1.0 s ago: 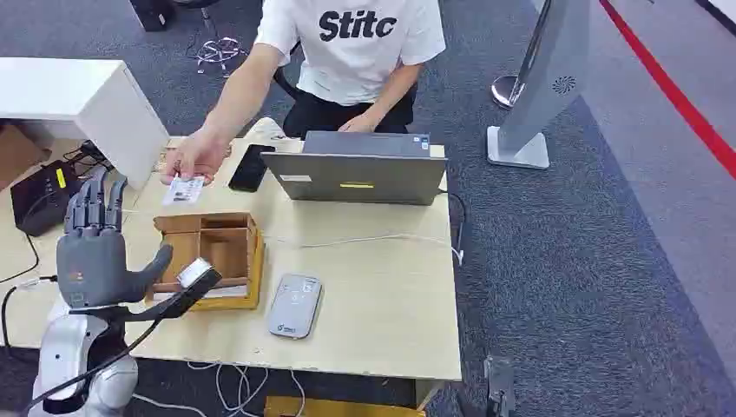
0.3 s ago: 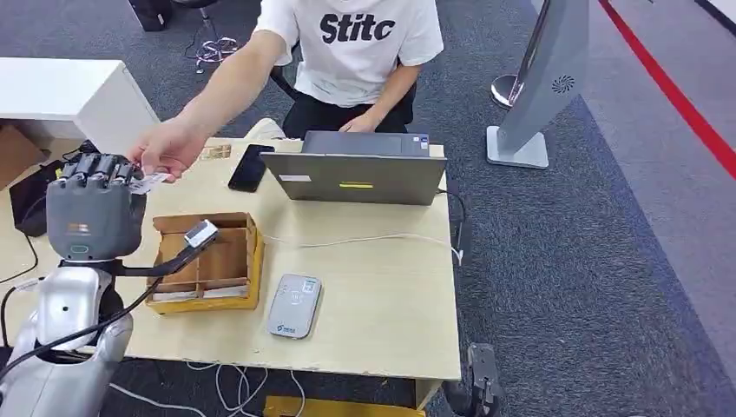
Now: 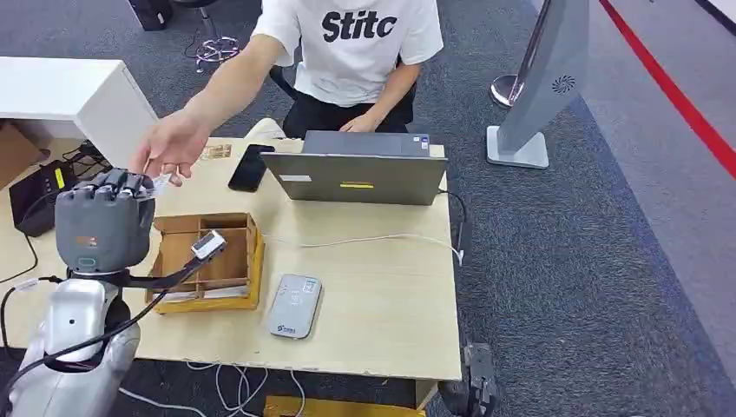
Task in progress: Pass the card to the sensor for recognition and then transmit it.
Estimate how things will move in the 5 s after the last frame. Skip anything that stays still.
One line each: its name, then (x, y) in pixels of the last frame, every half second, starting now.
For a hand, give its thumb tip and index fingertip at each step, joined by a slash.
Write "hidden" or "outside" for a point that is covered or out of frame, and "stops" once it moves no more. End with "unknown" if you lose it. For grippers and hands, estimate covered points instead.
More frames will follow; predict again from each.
white printed card: (151, 187) (190, 227) (260, 299) (275, 306) (270, 289) (255, 264) hidden (271, 72) (343, 119) stops
gold patterned card: (216, 151) (217, 149) (204, 177) (195, 261) (188, 294) (184, 293) (184, 293) hidden hidden hidden hidden
left robot hand: (146, 194)/(145, 180) (184, 232)/(184, 221) (254, 302)/(260, 290) (271, 308)/(276, 298) (265, 292)/(270, 281) (239, 261)/(242, 246) (187, 228)/(185, 200) (191, 246)/(188, 183) (237, 307)/(250, 244) (228, 310)/(233, 244) (216, 303)/(218, 242)
right robot hand: (446, 388)/(469, 348) (449, 388)/(473, 348) (449, 389)/(474, 348) (449, 389)/(473, 348) (454, 388)/(482, 352) (461, 388)/(496, 359) (461, 389)/(498, 361) (462, 390)/(501, 364) (465, 394)/(506, 367) stops
human hand on the left: (151, 175)/(135, 174) (228, 146)/(213, 158) (195, 161)/(187, 167) (196, 254)/(188, 263) (202, 256)/(193, 269) (205, 202)/(195, 218) (189, 170)/(177, 179) (270, 82)/(259, 94) (336, 118)/(339, 127) (335, 123)/(331, 130) (335, 124)/(330, 131)
human hand on the right: (342, 128)/(344, 136) (342, 128)/(344, 136) (338, 128)/(342, 136) (341, 128)/(343, 136) (342, 128)/(344, 136) (342, 128)/(344, 136) (342, 128)/(344, 136) (340, 125)/(343, 134) (342, 113)/(341, 126) stops

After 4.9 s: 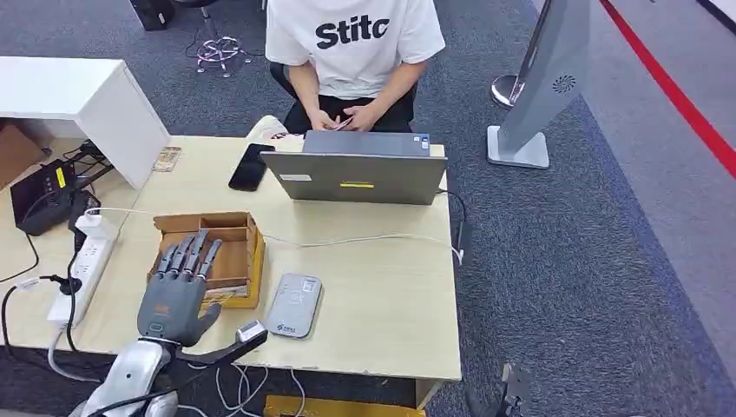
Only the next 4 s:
black smartphone: (251, 168) (251, 168) (251, 168) (251, 168) (251, 168) (251, 168) (255, 168) (267, 169) (274, 169)
left robot hand: (217, 305)/(220, 241) (213, 295)/(213, 249) (208, 285)/(207, 256) (198, 267)/(196, 252) (163, 212)/(162, 199) (140, 186)/(125, 151) (136, 198)/(101, 127) outside outside
right robot hand: (469, 394)/(507, 366) (468, 392)/(506, 365) (468, 391)/(505, 363) (466, 389)/(503, 361) (463, 386)/(498, 356) (460, 385)/(493, 354) (458, 385)/(491, 354) outside outside
human hand on the left: (335, 124)/(330, 131) (335, 124)/(330, 131) (335, 124)/(330, 131) (321, 130)/(310, 136) (245, 160)/(210, 158) (206, 168)/(174, 167) (230, 152)/(219, 159) (266, 150)/(245, 158) (287, 149)/(261, 157)

